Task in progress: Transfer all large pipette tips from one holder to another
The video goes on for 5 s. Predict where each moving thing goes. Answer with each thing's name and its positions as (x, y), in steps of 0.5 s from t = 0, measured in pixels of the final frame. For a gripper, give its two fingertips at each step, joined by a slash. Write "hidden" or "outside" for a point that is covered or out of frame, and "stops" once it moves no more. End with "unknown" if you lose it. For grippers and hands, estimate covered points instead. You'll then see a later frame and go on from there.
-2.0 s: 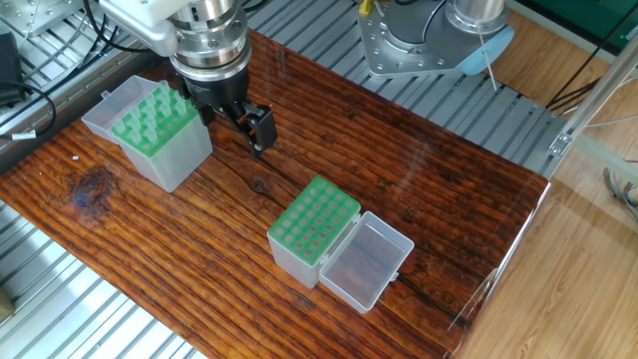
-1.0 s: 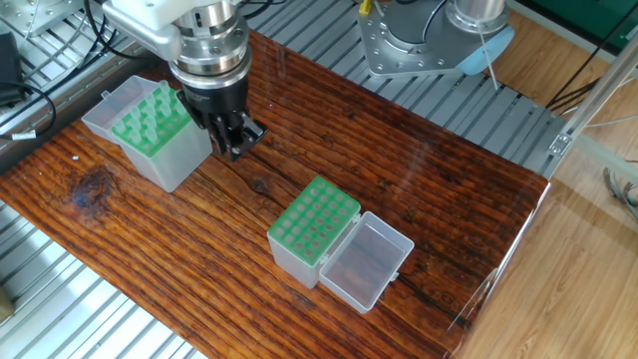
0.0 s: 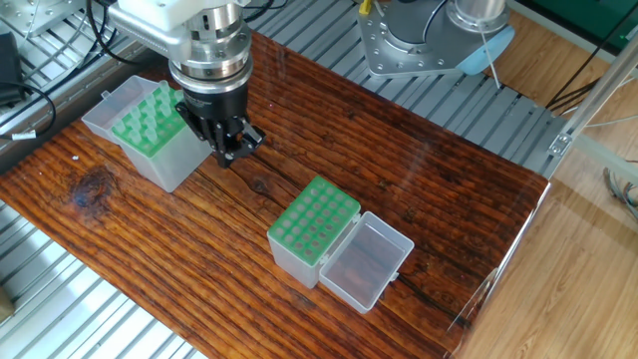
gripper: (229, 162)/(228, 162) (222, 165)/(221, 165) (211, 168)/(210, 168) (211, 168)/(210, 168) (225, 169)/(225, 169) (238, 166)/(237, 166) (236, 162)/(235, 161) (188, 142)/(187, 142) (182, 113)/(173, 111) (191, 105)/(179, 103) (192, 100)/(174, 98)

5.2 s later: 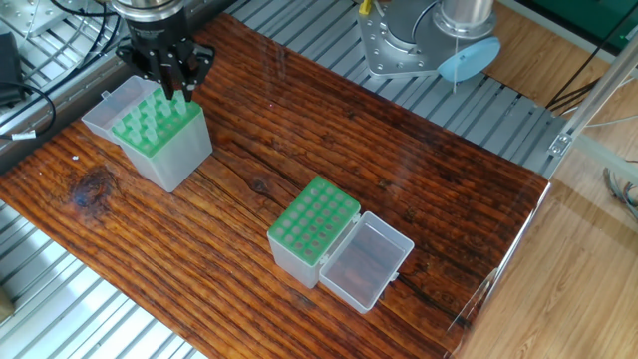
gripper: (192, 98)/(173, 97) (191, 103)/(171, 102) (190, 108)/(170, 106) (191, 110)/(171, 108) (193, 110)/(173, 109) (192, 112)/(172, 110) (192, 110)/(172, 109) (197, 107)/(177, 106) (195, 109)/(176, 108) (200, 116)/(179, 118) (200, 108)/(180, 113)

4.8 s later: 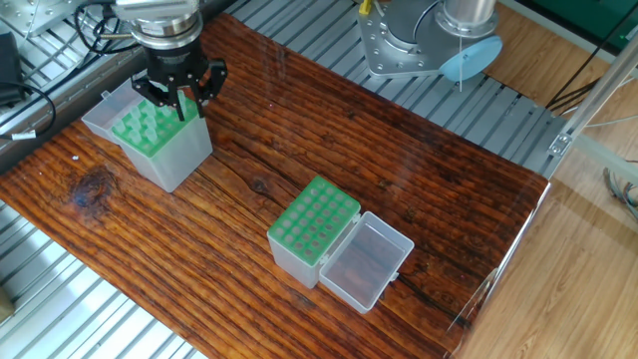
large translucent pipette tip: (186, 123) (186, 123) (186, 123) (186, 123) (186, 123) (186, 123) (186, 123) (189, 122) (188, 120) (188, 117) (188, 109)
gripper: (203, 114)/(183, 118) (194, 106)/(175, 111) (194, 108)/(174, 116) (196, 107)/(178, 116) (197, 105)/(180, 115) (195, 104)/(179, 113) (193, 105)/(179, 114) (190, 108)/(183, 112) (186, 107)/(185, 108) (185, 104)/(185, 104) (184, 96)/(184, 97)

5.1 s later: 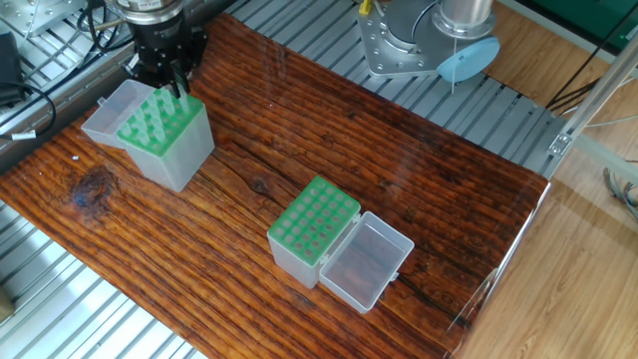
large translucent pipette tip: (187, 108) (186, 100) (182, 85) (176, 66) (184, 63) (194, 60) (203, 57) (217, 71) (229, 89) (231, 98) (218, 94)
gripper: (184, 93)/(184, 93) (184, 83)/(183, 83) (180, 70)/(180, 70) (176, 58)/(176, 58) (175, 46)/(174, 47) (180, 38)/(179, 38) (199, 31)/(198, 31) (214, 41)/(213, 41) (232, 60)/(232, 60) (224, 67)/(224, 67) (212, 66)/(211, 66)

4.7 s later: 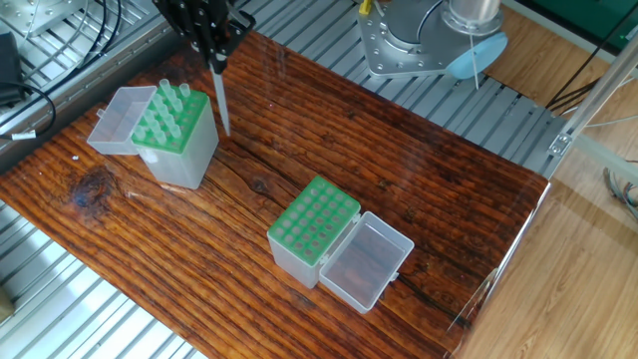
large translucent pipette tip: (221, 94) (215, 94) (236, 107) (241, 112) (246, 118) (271, 133) (314, 157) (337, 166) (343, 177) (343, 181) (345, 185)
gripper: (218, 66)/(218, 66) (213, 67)/(212, 66) (240, 75)/(240, 75) (263, 85)/(262, 84) (250, 83)/(249, 83) (277, 99)/(276, 98) (325, 124)/(324, 124) (352, 137)/(351, 137) (355, 147)/(354, 147) (352, 153)/(351, 152) (355, 156)/(354, 156)

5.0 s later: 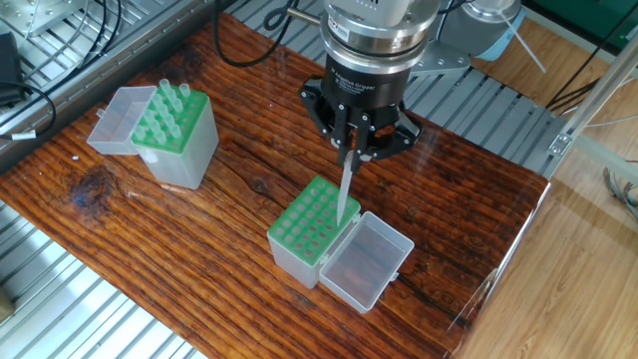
large translucent pipette tip: (345, 185) (348, 182) (360, 158) (358, 162) (357, 166) (357, 167) stops
gripper: (355, 157)/(354, 157) (359, 152)/(358, 151) (370, 130)/(369, 129) (369, 132)/(368, 132) (368, 136)/(367, 136) (367, 137)/(367, 137) (367, 137)/(366, 137) (366, 138)/(366, 138) stops

